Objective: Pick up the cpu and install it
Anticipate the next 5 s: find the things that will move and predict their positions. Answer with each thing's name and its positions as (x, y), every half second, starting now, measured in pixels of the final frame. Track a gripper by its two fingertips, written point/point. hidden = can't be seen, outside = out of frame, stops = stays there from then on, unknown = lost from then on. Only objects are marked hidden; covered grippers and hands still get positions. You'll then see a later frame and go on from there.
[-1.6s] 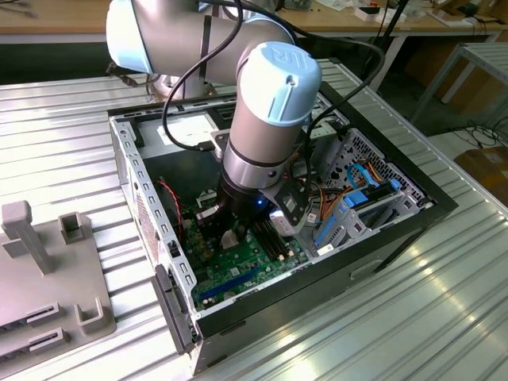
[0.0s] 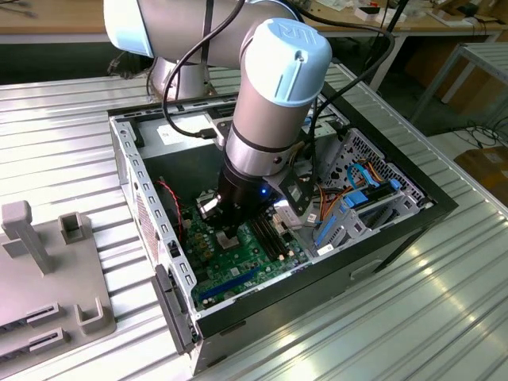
gripper: (229, 233)/(229, 233) (229, 233)/(229, 233) (229, 233)/(229, 233) (229, 233)/(229, 233) (229, 232)/(229, 232) (231, 231)/(231, 231) (233, 230)/(232, 231) (234, 230)/(233, 230) (234, 230)/(234, 230) (234, 230)/(234, 230) (242, 222)/(242, 222)

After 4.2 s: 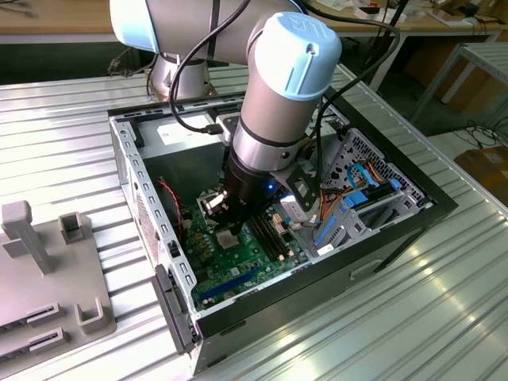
gripper: (234, 230)/(234, 230) (239, 227)/(239, 227) (243, 219)/(242, 219) (245, 213)/(245, 214) (245, 207)/(245, 207) stops

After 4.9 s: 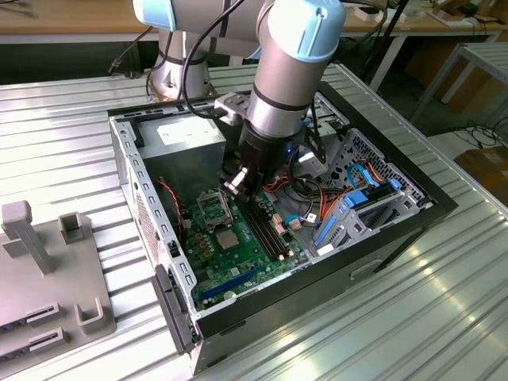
gripper: (246, 206)/(245, 206) (247, 205)/(247, 205) (247, 202)/(247, 203) (247, 202)/(247, 203) (247, 202)/(247, 203) (247, 202)/(247, 203) (248, 203)/(248, 203) (246, 200)/(246, 200) (243, 197)/(243, 197) stops

